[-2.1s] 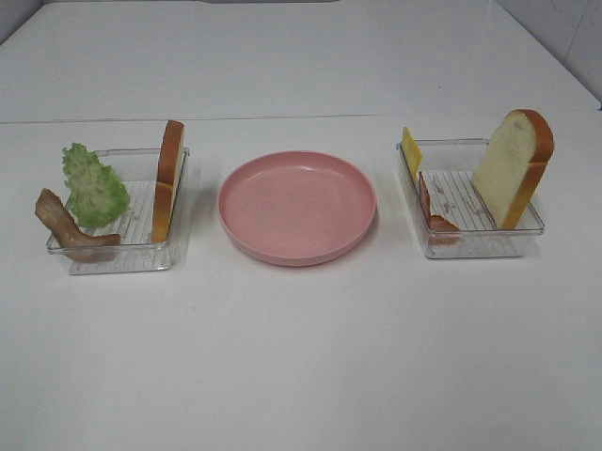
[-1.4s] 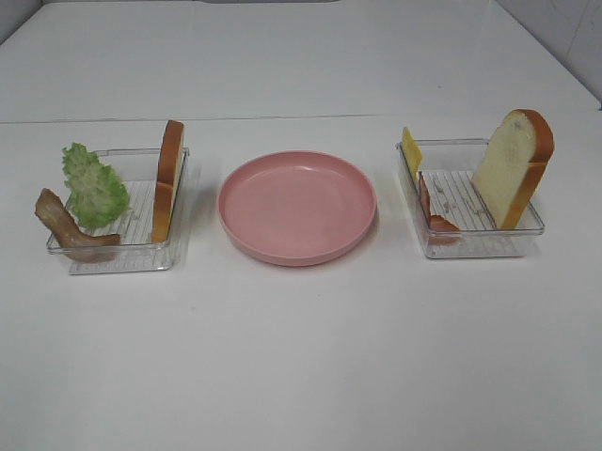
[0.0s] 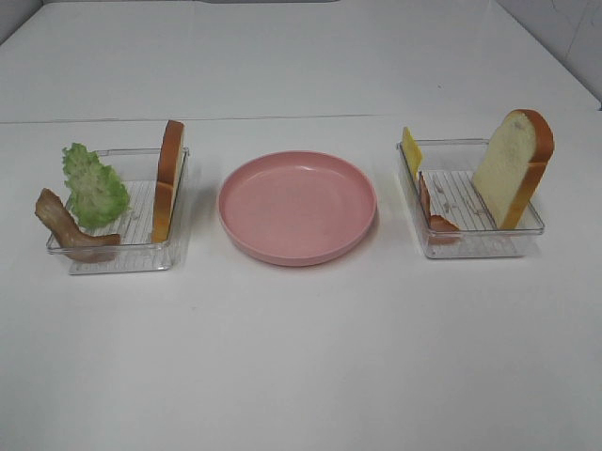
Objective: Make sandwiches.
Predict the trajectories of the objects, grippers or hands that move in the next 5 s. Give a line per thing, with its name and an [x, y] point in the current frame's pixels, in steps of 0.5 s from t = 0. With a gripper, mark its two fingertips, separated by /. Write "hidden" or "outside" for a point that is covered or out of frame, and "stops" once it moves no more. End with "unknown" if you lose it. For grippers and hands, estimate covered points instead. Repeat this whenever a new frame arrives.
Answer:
bread slice: [168, 182] [168, 182] [168, 182] [168, 182] [168, 182] [168, 182] [168, 182] [167, 173] [195, 145] [259, 127] [297, 163]
left gripper: outside outside outside [26, 104]/[82, 108] [78, 121]/[154, 125] [122, 143]/[192, 150] [147, 160]/[202, 166] [157, 146]/[191, 152] [182, 110]/[206, 117] [234, 93]/[260, 96] [266, 133]/[291, 132]

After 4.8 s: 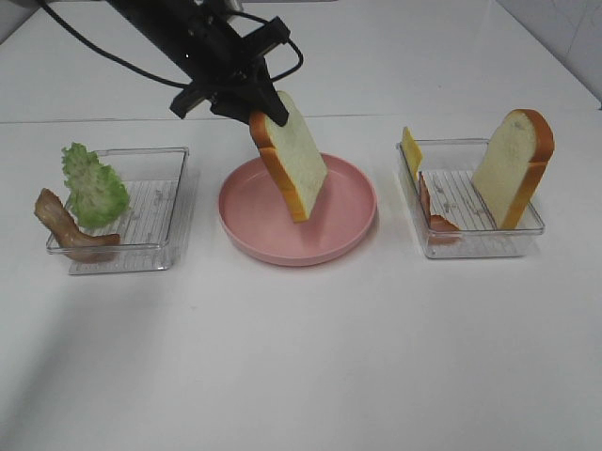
bread slice: [289, 155] [310, 175] [321, 175] [314, 168] [320, 170] [324, 177] [330, 178] [313, 191] [299, 204] [297, 208] [296, 209]
left gripper: [259, 124]/[284, 124] [276, 147]/[303, 144] [288, 148]/[314, 145] [284, 142]/[309, 139] [293, 141]/[319, 141] [299, 149]/[324, 148] [307, 154]/[329, 152] [273, 181]/[322, 170] [241, 198]/[304, 185] [181, 148]/[246, 139] [85, 77]/[150, 82]

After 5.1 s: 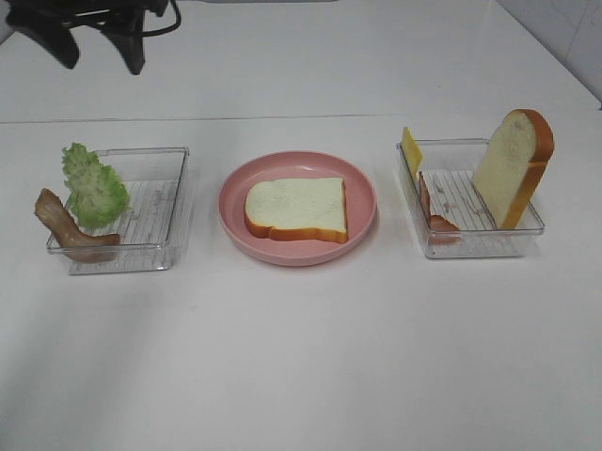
green lettuce leaf: [94, 188] [94, 188] [94, 188] [94, 188] [95, 189] [94, 179] [119, 139] [215, 80] [291, 115] [307, 180] [287, 196]
left gripper: [71, 68]/[136, 74] [12, 137]/[69, 142] [35, 158]/[92, 161] [48, 167]/[104, 168] [65, 171]/[92, 172] [81, 161]/[91, 162] [113, 121]/[122, 121] [199, 62]/[207, 59] [282, 100]/[291, 96] [301, 164]/[311, 160] [265, 169]/[311, 156]

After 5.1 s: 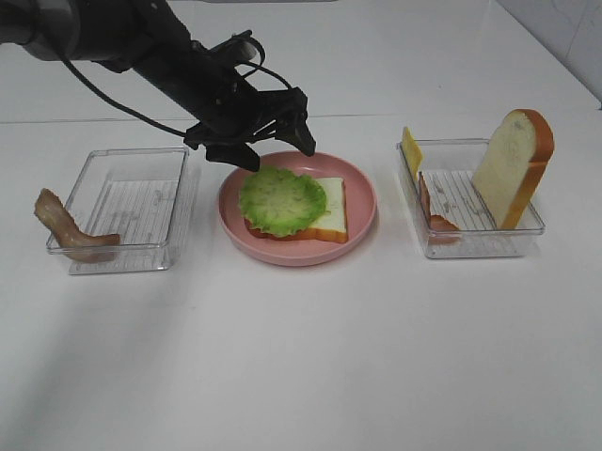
brown bacon strip: [72, 230] [72, 230] [72, 230] [72, 230] [72, 230] [73, 230] [74, 231] [85, 222] [140, 174] [195, 127] [280, 114]
left gripper: [256, 170]/[311, 155] [191, 137]/[253, 135] [123, 108]/[193, 118] [43, 121]/[105, 130] [0, 174]/[25, 181] [5, 195]/[52, 198] [29, 208]/[56, 208] [62, 209]/[73, 206] [126, 158]/[135, 154] [189, 107]/[197, 102] [276, 94]/[283, 88]

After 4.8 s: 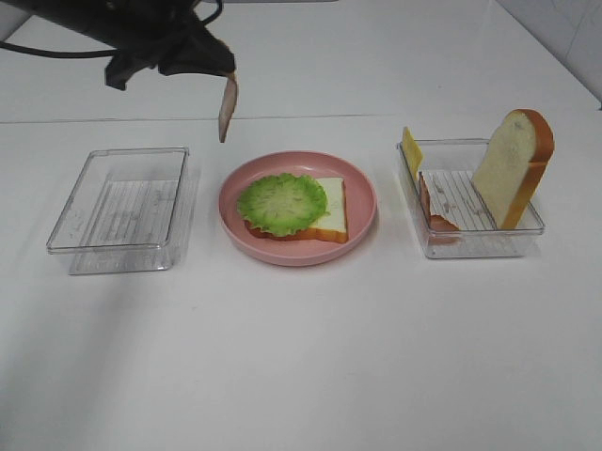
brown bacon strip: [228, 99] [347, 137] [314, 173] [295, 189] [292, 194] stops
left gripper: [228, 76]/[234, 70] [338, 120]/[345, 115] [304, 161]/[316, 154] [251, 191]/[298, 171] [183, 126]/[253, 113] [44, 53]/[120, 56] [0, 45]/[3, 50] outside outside outside outside

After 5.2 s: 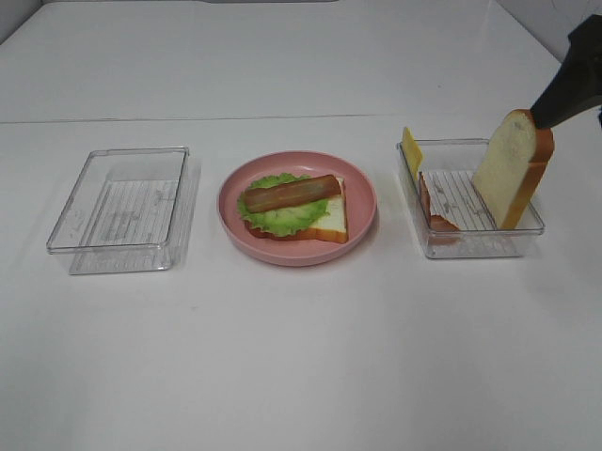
reddish bacon strip: [435, 213] [435, 213] [435, 213] [434, 206] [431, 183] [370, 129] [268, 135] [264, 165] [281, 187] [295, 199] [297, 200]
right gripper: [536, 126]/[600, 126] [437, 146]/[491, 149] [407, 172]/[453, 179] [411, 189]/[439, 193] [426, 166]/[435, 168] [373, 105]/[379, 109] [269, 110]/[275, 115] [278, 155]/[286, 157] [294, 183]/[322, 188] [317, 174]/[366, 179] [345, 137]/[399, 135]

